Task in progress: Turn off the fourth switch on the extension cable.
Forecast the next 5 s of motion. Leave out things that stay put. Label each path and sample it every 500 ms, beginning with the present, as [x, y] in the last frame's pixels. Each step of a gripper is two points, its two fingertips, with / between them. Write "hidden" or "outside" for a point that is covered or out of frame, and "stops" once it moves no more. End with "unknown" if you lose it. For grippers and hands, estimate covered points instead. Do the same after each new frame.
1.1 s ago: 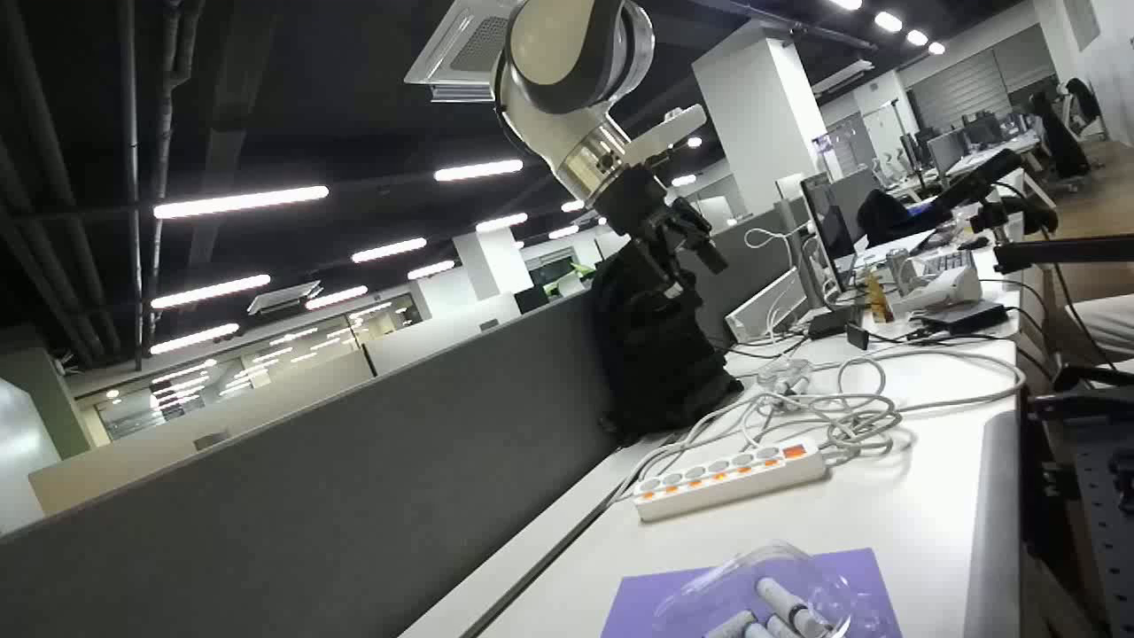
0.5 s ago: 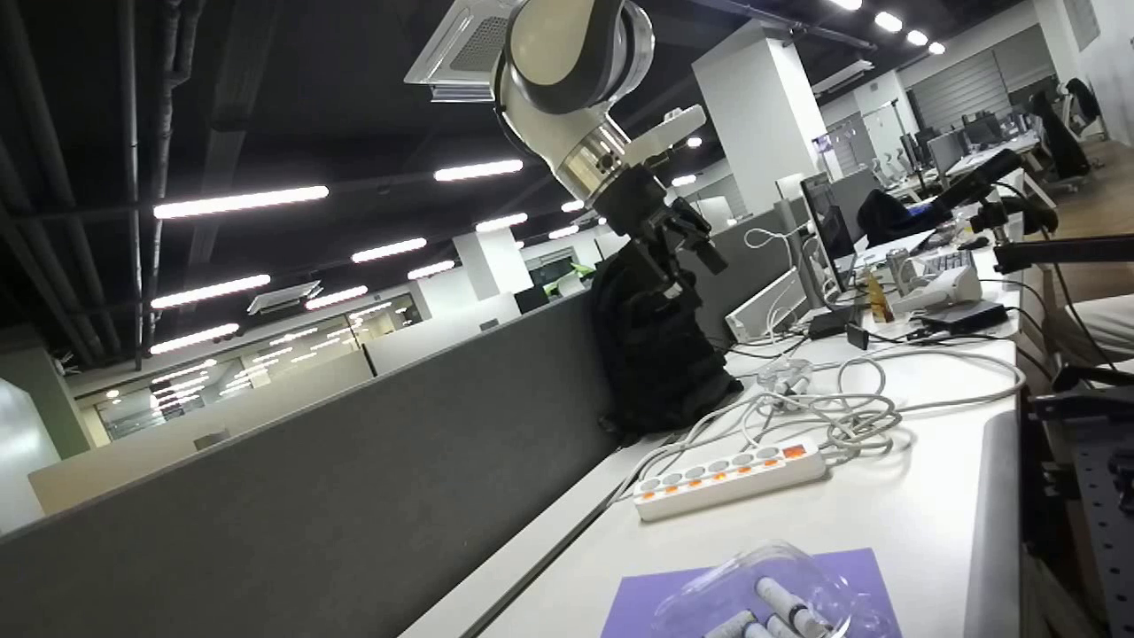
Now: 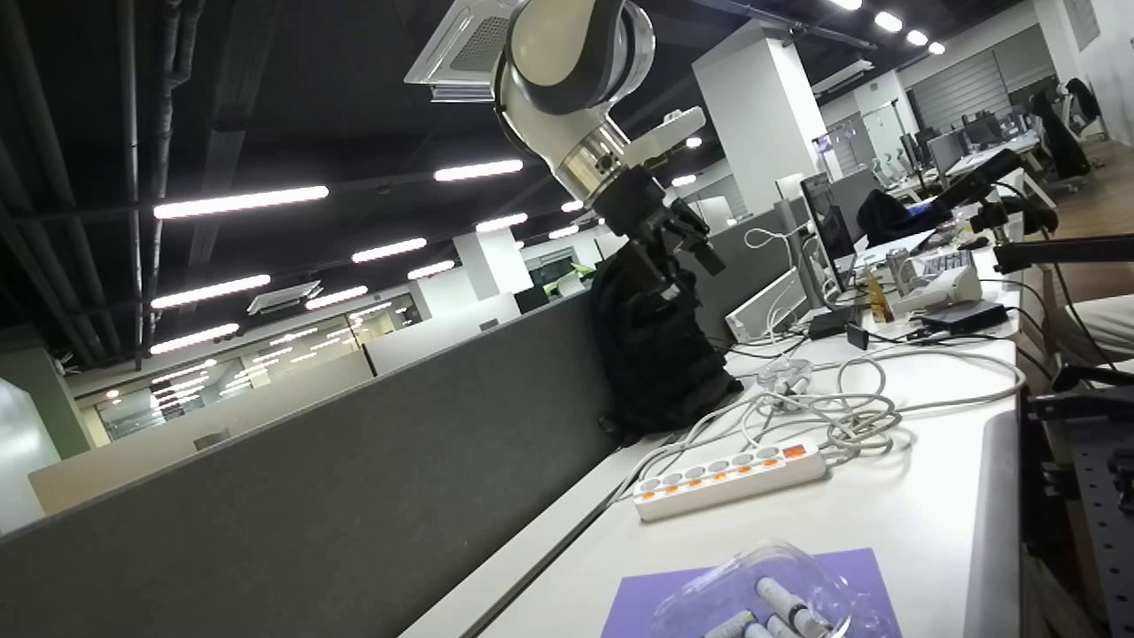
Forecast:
gripper: [716, 274]/[692, 308] [709, 305]/[682, 334] [687, 365]/[673, 377] [673, 401]/[673, 401] [685, 422]/[685, 423] [688, 423]/[688, 423] [712, 436]/[712, 436] [729, 447]/[729, 447] [723, 453]/[723, 453] [717, 461]/[716, 461] [715, 470]/[715, 470]

